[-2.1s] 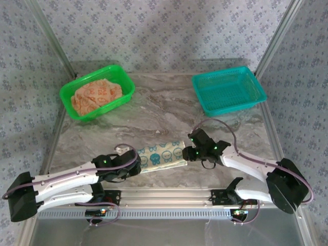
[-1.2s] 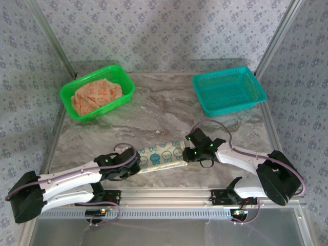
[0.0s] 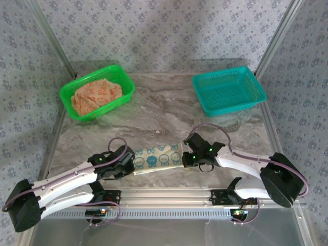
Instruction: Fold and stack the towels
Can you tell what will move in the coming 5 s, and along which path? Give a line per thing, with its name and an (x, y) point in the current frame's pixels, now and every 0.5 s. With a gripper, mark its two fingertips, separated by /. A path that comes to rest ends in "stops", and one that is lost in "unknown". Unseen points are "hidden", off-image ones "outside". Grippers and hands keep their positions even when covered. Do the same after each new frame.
cream towel with blue print: (158, 158) (158, 159) (159, 159) (159, 159) (162, 158) (169, 147) (187, 119) (198, 96) (204, 86) (215, 81) (212, 89)
robot's left gripper: (131, 169)/(131, 168) (127, 167)/(135, 163) (132, 165)/(138, 162) (133, 166)/(137, 165) (135, 167)/(139, 166) (133, 165)/(138, 163) (125, 145)/(135, 140) (123, 139)/(139, 133) stops
robot's right gripper: (184, 162)/(184, 162) (181, 158)/(188, 157) (179, 155)/(188, 154) (178, 155)/(187, 154) (181, 155)/(186, 154) (183, 152)/(183, 152) (195, 116)/(195, 116) (206, 86)/(206, 86) (222, 72)/(222, 72) (226, 70)/(227, 70) (220, 77)/(220, 77)

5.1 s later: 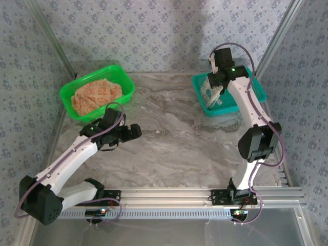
cream towel with blue print: (212, 90) (213, 92) (215, 93) (218, 95) (220, 96) (222, 97) (223, 97) (226, 95) stops
robot's left gripper: (121, 139)/(138, 133) (119, 141)/(135, 134) (119, 141)/(135, 135) (119, 140)/(136, 133) (118, 139)/(135, 132) (130, 134)/(140, 129) (135, 131)/(146, 127) (134, 132)/(146, 128) (120, 122)/(136, 115) (92, 107)/(108, 98) (90, 103)/(98, 98)
robot's right gripper: (218, 78)/(218, 78) (216, 78)/(216, 78) (227, 82)/(227, 82) (239, 83)/(248, 82) (224, 91)/(229, 91) (225, 97)/(227, 97) (228, 101)/(230, 101) (234, 96)/(237, 96) (227, 87)/(235, 89) (199, 85)/(217, 86) (181, 93)/(200, 92)

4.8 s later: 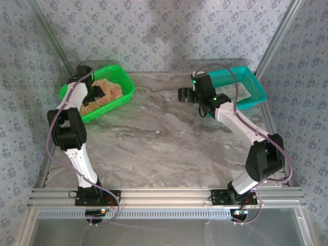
orange rabbit-print towel: (95, 96) (95, 96) (95, 91) (130, 100) (165, 110) (165, 132) (165, 134) (160, 130) (158, 129) stops
robot's left gripper: (90, 103)/(100, 96) (94, 103)/(94, 103) (84, 80)/(84, 80) (105, 56)/(105, 56) (141, 101)/(144, 101) (128, 134)/(136, 132) (139, 142)/(143, 141) (128, 127)/(134, 127) (134, 133)/(142, 132) (134, 143)/(142, 141) (132, 144)/(140, 143)
robot's right gripper: (183, 92)/(202, 91) (184, 95)/(203, 94) (183, 95)/(202, 94) (186, 97)/(206, 95) (194, 102)/(214, 101) (183, 116)/(196, 115) (184, 125)/(191, 124) (181, 132)/(187, 130) (192, 129)/(197, 128) (190, 124)/(195, 124) (190, 126)/(193, 125)

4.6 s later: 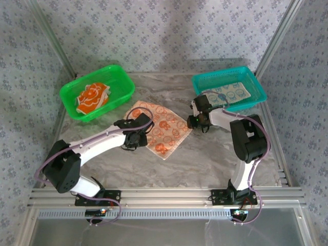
orange rabbit-print towel: (158, 129) (156, 131) (153, 133) (153, 133) (152, 133) (152, 135) (152, 135) (152, 136) (153, 124) (154, 112) (156, 100)
robot's left gripper: (134, 143)/(142, 141) (132, 145)/(140, 143) (131, 150)/(138, 148) (131, 153)/(139, 151) (132, 155)/(140, 153) (140, 161)/(146, 160) (141, 165)/(146, 163) (140, 167)/(145, 165) (142, 166)/(142, 166) (137, 136)/(137, 136) (129, 86)/(129, 86)
robot's right gripper: (190, 125)/(195, 124) (190, 126)/(192, 126) (186, 136)/(188, 136) (185, 137)/(190, 137) (187, 139)/(187, 139) (185, 142)/(185, 142) (186, 143)/(186, 143) (186, 144)/(186, 144) (185, 144)/(185, 144) (182, 122)/(182, 122) (185, 72)/(186, 72)

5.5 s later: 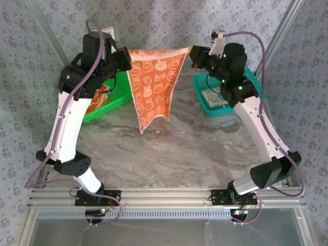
orange rabbit-print towel: (154, 84) (156, 81) (160, 98) (161, 116) (163, 114) (162, 118) (163, 121) (164, 123) stops
robot's left gripper: (126, 55)/(126, 55) (125, 56)/(125, 56) (119, 74)/(119, 74) (127, 79)/(127, 79) (137, 77)/(137, 77) (138, 103)/(138, 103) (140, 120)/(140, 120) (141, 129)/(141, 129) (143, 136)/(143, 136) (144, 134)/(144, 134) (142, 124)/(142, 124)
robot's right gripper: (191, 47)/(191, 47) (192, 46)/(192, 46) (198, 61)/(198, 61) (195, 69)/(195, 69) (189, 71)/(189, 71) (187, 94)/(187, 94) (184, 113)/(184, 113) (187, 118)/(187, 118) (185, 128)/(185, 128) (186, 129)/(186, 129) (189, 120)/(189, 120)

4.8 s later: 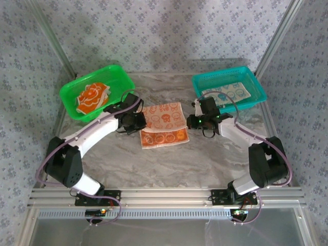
orange rabbit-print towel: (164, 125) (164, 126) (164, 126) (164, 127) (165, 128) (165, 128) (165, 130) (159, 146) stops
robot's left gripper: (142, 127)/(142, 127) (141, 126)/(141, 126) (142, 140)/(142, 140) (144, 145)/(144, 145) (139, 148)/(146, 145) (144, 134)/(147, 133) (147, 142)/(148, 142) (142, 158)/(143, 158) (144, 131)/(144, 131) (139, 129)/(139, 129) (138, 130)/(138, 130)
robot's right gripper: (188, 122)/(188, 122) (189, 119)/(189, 119) (189, 128)/(189, 128) (188, 137)/(189, 137) (186, 139)/(191, 139) (184, 131)/(186, 131) (180, 141)/(182, 141) (181, 157)/(184, 157) (175, 134)/(176, 134) (170, 123)/(170, 123) (173, 123)/(173, 123)

